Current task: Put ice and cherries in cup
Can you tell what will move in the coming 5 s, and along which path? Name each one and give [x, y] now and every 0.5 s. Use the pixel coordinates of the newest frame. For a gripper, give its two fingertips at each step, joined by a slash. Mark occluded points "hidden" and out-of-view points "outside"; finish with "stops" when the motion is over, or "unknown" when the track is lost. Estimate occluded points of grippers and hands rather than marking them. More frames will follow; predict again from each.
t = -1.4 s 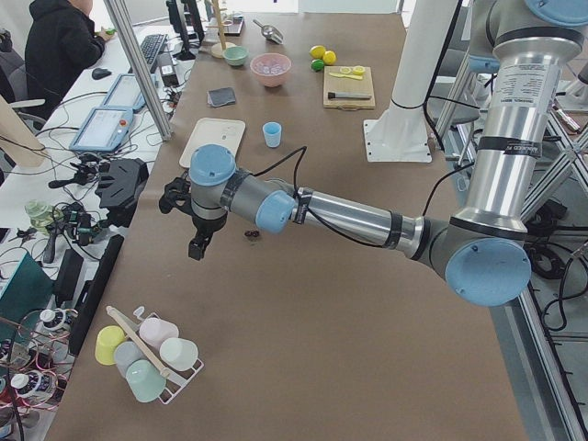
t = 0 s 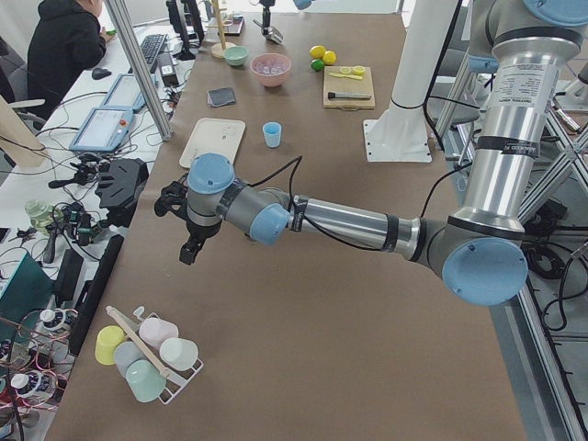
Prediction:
clear ice cube: [274, 71] [274, 71] [274, 71] [274, 71] [274, 71] [273, 70] [273, 70] [270, 69] [266, 82] [266, 102] [266, 123]
robot's right gripper: [264, 37]/[263, 31] [270, 58]/[268, 50] [271, 68]/[269, 59] [270, 72]/[268, 63] [272, 76]/[270, 67] [272, 76]/[271, 69] [272, 75]/[271, 72] [269, 71]/[268, 68] [263, 81]/[263, 77] [259, 110]/[259, 106] [263, 125]/[264, 121]

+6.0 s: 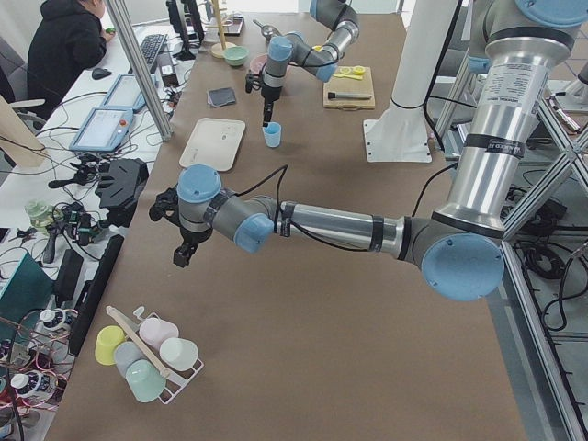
clear ice cube: hidden [270, 72] [270, 72] [270, 72] [270, 72] [270, 72] [270, 72] [270, 71] [270, 69] [269, 81] [267, 103]
robot's right gripper: [263, 127]/[264, 117] [257, 95]/[256, 84] [264, 72]/[258, 62] [264, 72]/[257, 64] [266, 72]/[259, 64] [267, 73]/[260, 65] [268, 75]/[261, 67] [268, 75]/[263, 69] [267, 73]/[265, 71] [269, 68]/[267, 66] [260, 106]/[259, 103]

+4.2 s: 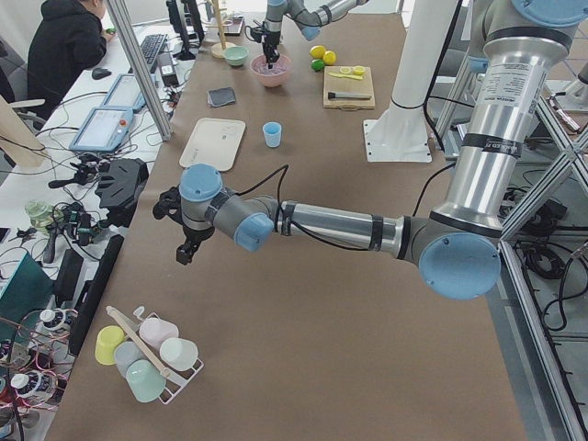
clear ice cube: [270, 68] [268, 90] [266, 113] hidden hidden hidden hidden hidden hidden hidden hidden
robot's right gripper: [268, 70]/[266, 68] [265, 80]/[264, 78] [262, 116]/[262, 113] [265, 125]/[265, 122] [266, 126]/[266, 122] [262, 120]/[260, 107] [261, 80]/[257, 69] [267, 70]/[261, 60] [267, 68]/[261, 57] [269, 70]/[264, 59] [270, 72]/[264, 61]

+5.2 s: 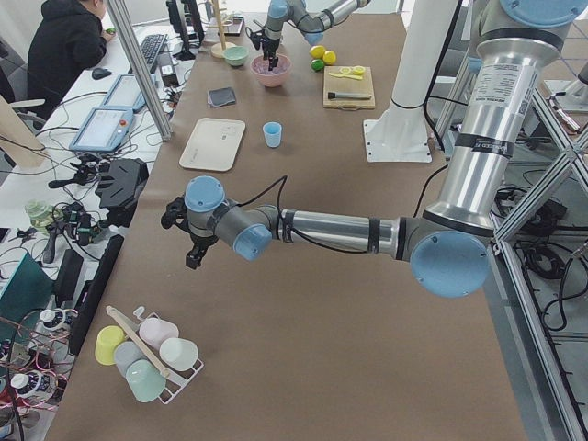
clear ice cube: [268, 70] [268, 70] [268, 70] [268, 70] [268, 70] [268, 70] [269, 67] [270, 63] [270, 62] [270, 80] [270, 98]
robot's left gripper: [197, 264]/[213, 240] [198, 267]/[214, 242] [199, 267]/[214, 242] [200, 268]/[215, 243] [200, 269]/[215, 244] [198, 275]/[214, 251] [196, 268]/[211, 244] [196, 264]/[210, 240] [196, 263]/[210, 238] [195, 257]/[209, 233] [195, 249]/[209, 225]
robot's right gripper: [269, 72]/[264, 62] [268, 71]/[263, 61] [267, 71]/[262, 61] [266, 70]/[262, 61] [266, 71]/[262, 63] [265, 70]/[262, 65] [265, 69]/[263, 65] [265, 67]/[263, 63] [266, 62]/[264, 59] [259, 78]/[258, 74] [261, 100]/[261, 96]

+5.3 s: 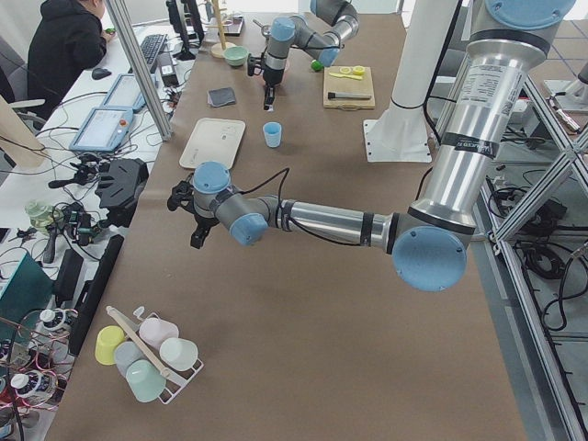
dark cherries: hidden hidden hidden hidden [252, 234] [252, 234] [252, 234] [252, 234] [251, 230] [251, 226] [249, 185]
robot's left gripper: [199, 244]/[213, 221] [202, 243]/[216, 220] [202, 243]/[216, 220] [204, 235]/[218, 212] [219, 227]/[233, 207] [232, 232]/[243, 212] [238, 236]/[249, 216] [242, 243]/[252, 224] [245, 242]/[251, 231] [246, 231]/[247, 227] [239, 181]/[240, 177]
robot's right gripper: [265, 110]/[264, 107] [265, 125]/[265, 121] [266, 127]/[266, 123] [265, 122]/[263, 110] [262, 63]/[260, 54] [272, 17]/[266, 11] [277, 12]/[271, 6] stops

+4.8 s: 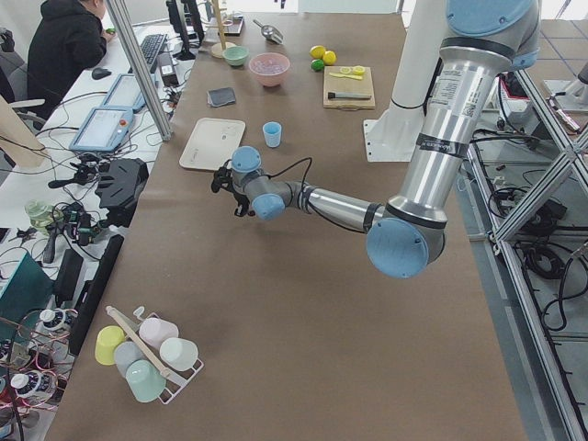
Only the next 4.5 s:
dark cherries: [250, 213] [247, 155] hidden hidden hidden hidden hidden hidden hidden hidden
robot's left gripper: [243, 213]/[245, 209] [242, 148]/[244, 145] [254, 122]/[255, 119] [262, 117]/[263, 115] [264, 123]/[265, 120] [265, 131]/[270, 115] [242, 152]/[247, 132] [196, 207]/[208, 185] [195, 263]/[211, 235] [220, 292]/[235, 261]
robot's right gripper: [281, 11]/[275, 5] [281, 11]/[275, 5] [280, 11]/[275, 5] [280, 11]/[274, 5] [281, 11]/[275, 5] [281, 11]/[275, 5] [282, 12]/[276, 6] [285, 13]/[280, 7] [290, 16]/[286, 9] [293, 16]/[288, 9]

